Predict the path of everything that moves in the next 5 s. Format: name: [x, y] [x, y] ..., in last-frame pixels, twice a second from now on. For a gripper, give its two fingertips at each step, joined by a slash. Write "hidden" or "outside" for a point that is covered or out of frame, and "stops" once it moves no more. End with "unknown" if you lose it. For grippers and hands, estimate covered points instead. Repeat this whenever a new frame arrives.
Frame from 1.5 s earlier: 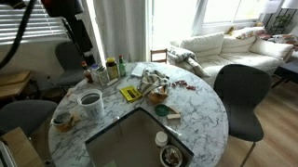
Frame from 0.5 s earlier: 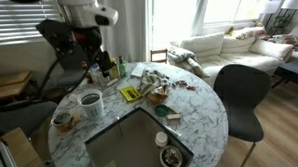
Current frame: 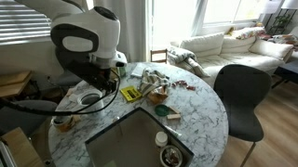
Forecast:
clear plastic tub: [92, 104] [92, 104] [92, 104] [92, 104] [92, 104] [93, 104] [95, 103] [97, 100] [100, 97] [102, 95] [104, 95]
striped cup: [92, 104] [92, 104] [92, 104] [92, 104] [92, 104] [93, 103] [96, 103] [98, 100] [100, 97] [103, 95] [104, 95]
gripper: [107, 95]/[92, 85] [99, 107]/[82, 97] [102, 107]/[86, 98] [107, 106]/[91, 98] [111, 105]/[96, 98] [109, 106]/[97, 99] [107, 103]/[103, 101] [106, 95]/[105, 94] [106, 87]/[106, 87] [107, 84]/[107, 84] [107, 83]/[107, 83]

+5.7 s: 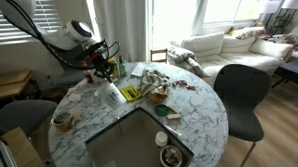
clear plastic tub: [111, 96] [112, 95] [112, 94] [111, 95] [109, 95] [107, 97] [107, 95] [109, 94] [113, 93] [112, 90] [111, 90]
gripper: [113, 82]/[112, 82] [112, 81]/[112, 82] [112, 82]/[111, 82] [111, 83]/[110, 83] [109, 85]/[108, 85] [106, 86]/[105, 86] [105, 85]/[105, 85] [107, 83]/[107, 83] [110, 80]/[110, 81] stops

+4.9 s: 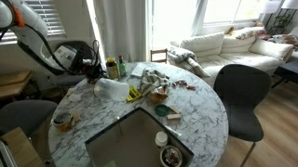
clear plastic tub: [111, 90] [112, 91] [115, 95] [118, 99] [121, 103] [120, 104] stops
striped cup: [110, 91] [110, 92] [112, 96] [113, 100] [114, 103] [115, 104] [112, 106] [111, 106] [112, 106] [111, 104] [110, 101]
gripper: [108, 78]/[108, 78] [109, 79]/[108, 80] [113, 84]/[112, 85] [114, 88]/[113, 89] [115, 86]/[112, 91] [115, 77]/[108, 89] [112, 79]/[104, 90] [111, 89]/[106, 96] [111, 93]/[107, 99] [110, 95]/[108, 98] [109, 95]/[108, 95]

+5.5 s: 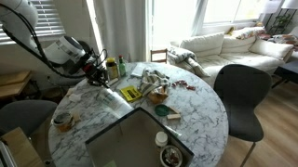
clear plastic tub: [120, 105] [120, 105] [120, 105] [120, 104] [117, 105] [113, 107] stops
striped cup: [109, 98] [109, 96] [109, 94] [111, 90] [110, 86] [107, 87] [105, 89] [100, 90] [96, 91] [94, 94] [95, 94]
gripper: [109, 87]/[109, 88] [112, 83]/[111, 84] [112, 84]/[112, 84] [112, 81]/[111, 82] [111, 78]/[110, 78] [109, 80]/[108, 81] [107, 85]/[107, 85] [106, 87]/[105, 87] [102, 87]/[101, 87] [100, 90]/[99, 89] [110, 78]/[101, 79]

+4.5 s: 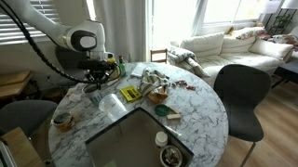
small clear cup: [102, 76] [102, 76] [102, 76] [102, 76] [102, 76] [102, 76] [102, 76] [102, 75] [102, 73] [102, 71] [100, 62]
gripper: [101, 89]/[99, 89] [111, 77]/[101, 78] [110, 60]/[97, 62] [108, 60]/[96, 62] [105, 62]/[92, 61] [105, 67]/[95, 65] [105, 70]/[96, 68] [106, 71]/[99, 69] [105, 71]/[103, 70] [104, 65]/[102, 65] [101, 52]/[98, 51]

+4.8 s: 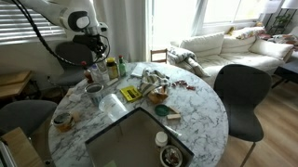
small clear cup: [101, 67] [95, 57] [84, 64] [83, 75] [87, 79] [91, 80] [93, 83] [95, 88] [96, 92] stops
gripper: [102, 57]/[99, 57] [97, 48]/[94, 47] [85, 55]/[82, 54] [85, 69]/[82, 68] [89, 70]/[86, 69] [92, 71]/[89, 70] [94, 73]/[91, 73] [95, 79]/[92, 78] [96, 85]/[93, 84] [98, 83]/[92, 80] [103, 72]/[92, 69]

